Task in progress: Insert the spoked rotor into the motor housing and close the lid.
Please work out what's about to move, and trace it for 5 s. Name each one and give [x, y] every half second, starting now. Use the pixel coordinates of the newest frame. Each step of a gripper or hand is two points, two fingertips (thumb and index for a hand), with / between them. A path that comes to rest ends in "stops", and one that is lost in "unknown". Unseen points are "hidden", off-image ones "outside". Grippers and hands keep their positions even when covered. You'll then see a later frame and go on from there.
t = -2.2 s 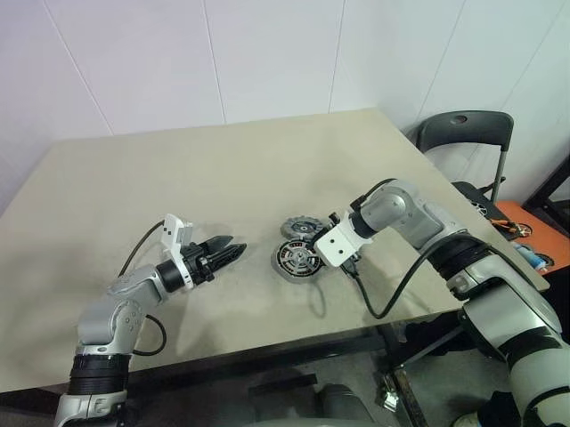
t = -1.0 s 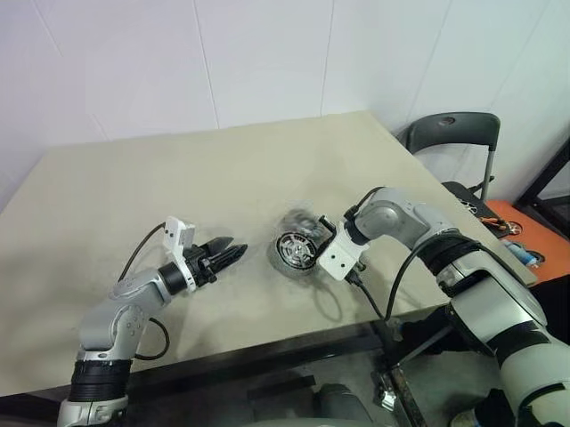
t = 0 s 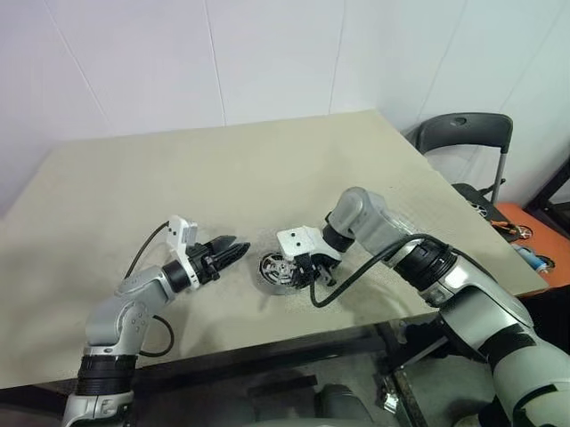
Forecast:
round grey motor housing: [277, 273] [270, 262] [272, 257] [271, 256] [275, 255] [269, 257] [267, 257] [265, 258] [270, 263] stops
spoked metal rotor: [278, 269] [271, 258] [272, 254] [271, 252] [275, 252] [269, 254] [267, 254] [265, 254] [271, 260] stops
round grey housing lid: [319, 257] [319, 261] [318, 255] [318, 254] [320, 252] [313, 252] [310, 248] [307, 246] [305, 231] [289, 229] [284, 239]
left gripper: [237, 237]/[250, 244] [238, 246]/[252, 253] [237, 241]/[251, 249] [237, 233]/[250, 240] [240, 216]/[252, 225] [239, 221]/[252, 230] [240, 238]/[252, 252] [241, 239]/[252, 254] [247, 239]/[256, 254] [248, 238]/[261, 252] [247, 235]/[260, 248]
right gripper: [290, 278]/[295, 285] [274, 268]/[277, 276] [279, 266]/[282, 275] [296, 250]/[299, 262] [336, 246]/[339, 253] [343, 264]/[347, 270] [315, 261]/[319, 266] [312, 254]/[314, 260] [314, 244]/[316, 249] [303, 239]/[304, 245] [290, 237]/[293, 244]

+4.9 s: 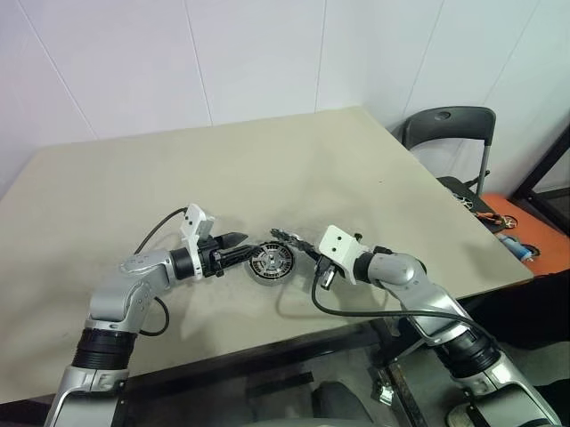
round grey motor housing: [272, 263] [273, 258] [275, 254] [275, 254] [275, 253] [274, 253] [274, 253] [274, 253] [275, 251] stops
round grey housing lid: [289, 238] [268, 239] [273, 250] [273, 250] [273, 249] [273, 249] [272, 249] [272, 249] [274, 248] [278, 244] [278, 242]
left gripper: [248, 235]/[261, 247] [243, 238]/[256, 250] [240, 238]/[253, 249] [235, 234]/[247, 243] [229, 229]/[241, 238] [224, 225]/[238, 234] [224, 227]/[238, 235] [224, 229]/[238, 236] stops
right gripper: [291, 238]/[293, 244] [286, 234]/[290, 243] [296, 269]/[299, 279] [291, 252]/[287, 269] [286, 236]/[275, 258] [284, 218]/[265, 246] [280, 226]/[262, 253] [276, 232]/[259, 258] [276, 232]/[262, 255] [281, 228]/[268, 249] [283, 226]/[268, 246]

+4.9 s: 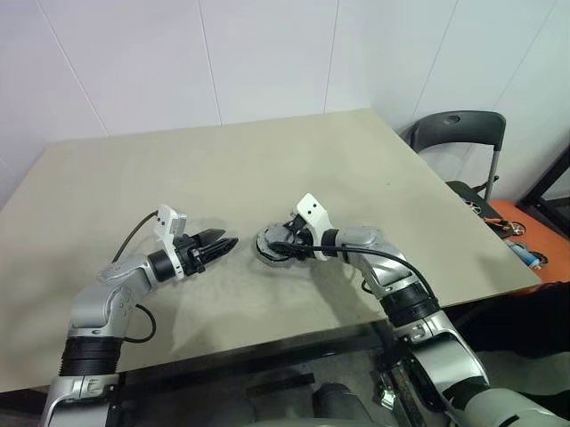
round grey motor housing: [277, 247] [277, 247] [275, 247] [276, 247] [278, 247] [281, 252] [283, 260] stops
round grey housing lid: [278, 242] [278, 244] [276, 244] [277, 243] [279, 243] [282, 248] [284, 256] stops
left gripper: [225, 231]/[239, 239] [225, 233]/[239, 241] [225, 234]/[239, 242] [226, 235]/[239, 242] [228, 232]/[241, 239] [230, 228]/[243, 235] [233, 229]/[246, 236] [241, 229]/[254, 237] [252, 225]/[265, 234] [245, 232]/[257, 242] [247, 230]/[259, 239]
right gripper: [283, 225]/[268, 246] [281, 228]/[266, 249] [280, 227]/[265, 247] [281, 227]/[266, 247] [282, 228]/[267, 248] [285, 232]/[271, 254] [286, 239]/[274, 262] [285, 242]/[273, 266] [286, 244]/[273, 268] stops

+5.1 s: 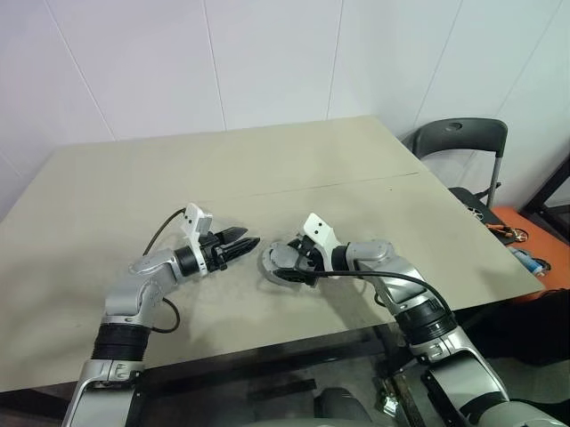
round grey housing lid: [285, 260] [283, 259] [285, 259] [286, 259] [287, 259] [285, 259] [287, 258] [289, 258] [304, 240] [319, 231] [314, 232]
left gripper: [248, 230]/[260, 238] [251, 226]/[265, 235] [253, 224]/[266, 233] [244, 223]/[258, 232] [243, 219]/[256, 227] [237, 224]/[249, 232] [229, 227]/[242, 236] [223, 229]/[236, 238] stops
right gripper: [288, 244]/[273, 271] [295, 242]/[273, 272] [311, 223]/[291, 251] [322, 222]/[303, 248] [302, 234]/[285, 262] [304, 230]/[287, 258] [323, 229]/[304, 255] [340, 230]/[320, 254] [341, 229]/[320, 253] [341, 229]/[320, 253] [335, 233]/[318, 251]
human hand: outside outside outside outside outside outside outside [370, 188]/[363, 197] [342, 194]/[331, 204] [325, 206]/[307, 214] outside

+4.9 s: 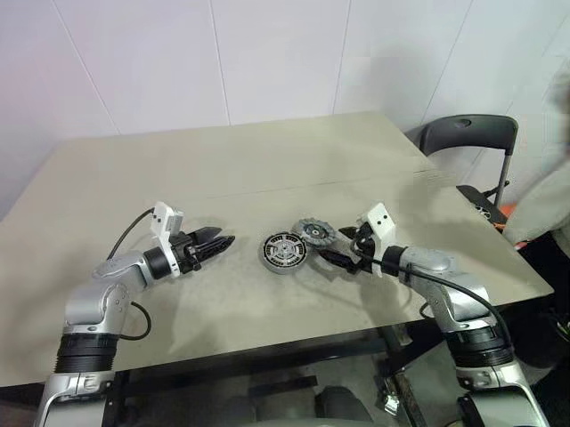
round grey motor housing: [284, 254] [283, 254] [273, 253] stops
spoked metal rotor: [285, 250] [284, 250] [274, 249] [274, 249] [273, 249] [273, 249] [274, 249] [275, 249] [278, 249] [279, 249] [275, 249]
round grey housing lid: [314, 232] [313, 231] [303, 230] [304, 229] [305, 227] [306, 223] [301, 224] [299, 226] [303, 226] [304, 226] [299, 227]
left gripper: [222, 229]/[235, 238] [223, 231]/[235, 239] [223, 232]/[236, 241] [225, 234]/[238, 243] [227, 236]/[240, 244] stops
right gripper: [338, 230]/[316, 251] [323, 246]/[328, 251] [307, 237]/[310, 242] [306, 238]/[308, 243] [304, 239]/[307, 245] [302, 241]/[305, 247] [308, 239]/[311, 246] [315, 239]/[315, 247] [316, 239]/[316, 247] [314, 232]/[318, 237] [310, 228]/[313, 233]

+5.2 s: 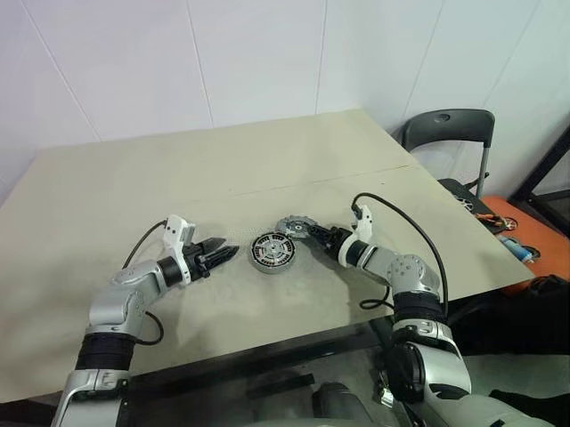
round grey motor housing: [273, 253] [275, 250] [273, 255] [276, 252] [278, 255] [286, 255] [291, 254] stops
spoked metal rotor: [273, 249] [275, 245] [273, 251] [276, 247] [279, 252] [287, 252] [291, 251] stops
round grey housing lid: [297, 227] [296, 217] [280, 220] [276, 234] [277, 247] [287, 248] [291, 244] [291, 244] [291, 243] [290, 243] [295, 241]
right gripper: [305, 226]/[308, 231] [305, 220]/[308, 226] [292, 226]/[292, 232] [290, 235]/[294, 245] [292, 247]/[296, 266] [300, 258]/[299, 276] [297, 242]/[292, 258] [289, 232]/[274, 257] [292, 227]/[272, 251] [296, 226]/[273, 246] [300, 227]/[279, 241]

